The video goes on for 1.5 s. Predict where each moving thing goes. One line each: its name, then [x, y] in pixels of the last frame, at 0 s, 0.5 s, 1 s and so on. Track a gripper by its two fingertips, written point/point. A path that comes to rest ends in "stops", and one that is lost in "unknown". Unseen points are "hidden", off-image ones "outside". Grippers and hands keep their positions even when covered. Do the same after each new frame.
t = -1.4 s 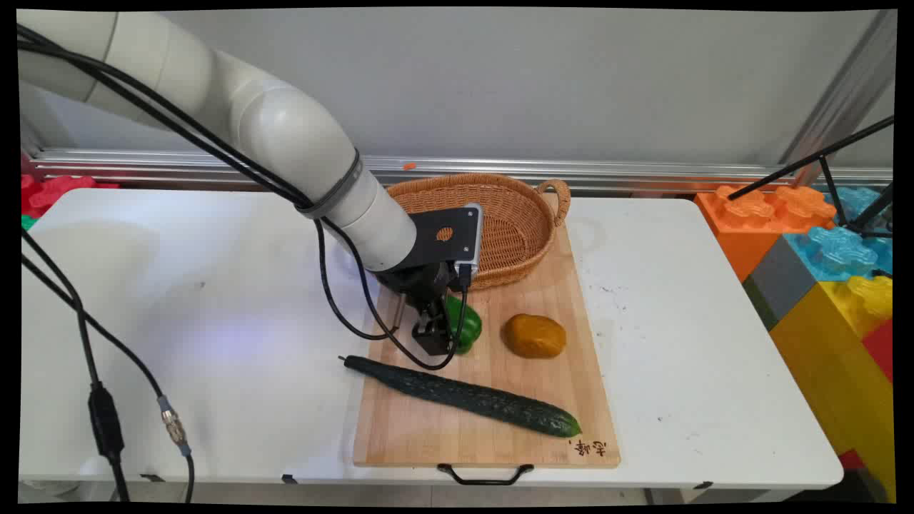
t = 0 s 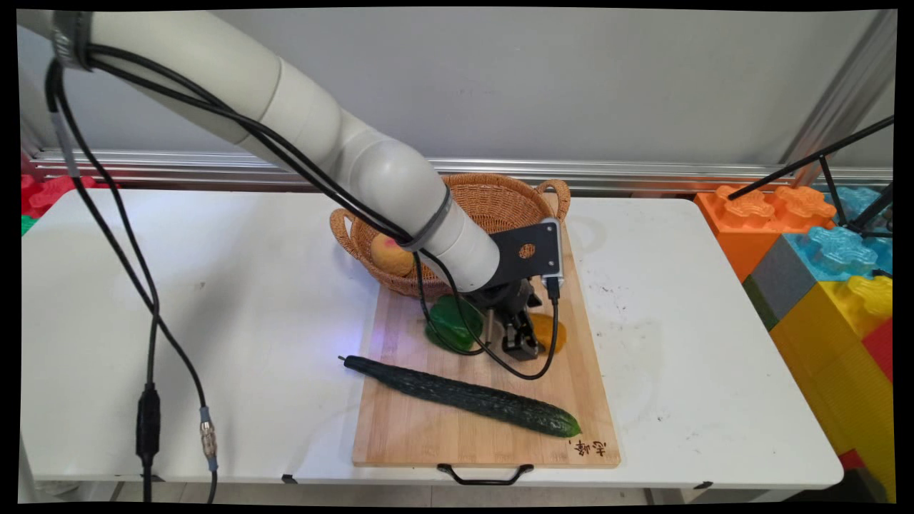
orange-brown oval fruit: [534, 336] [536, 334] [533, 284] [526, 208]
black robot gripper: [524, 356]/[533, 306] [527, 351]/[535, 312] [525, 301]/[532, 266] [520, 228]/[526, 193]

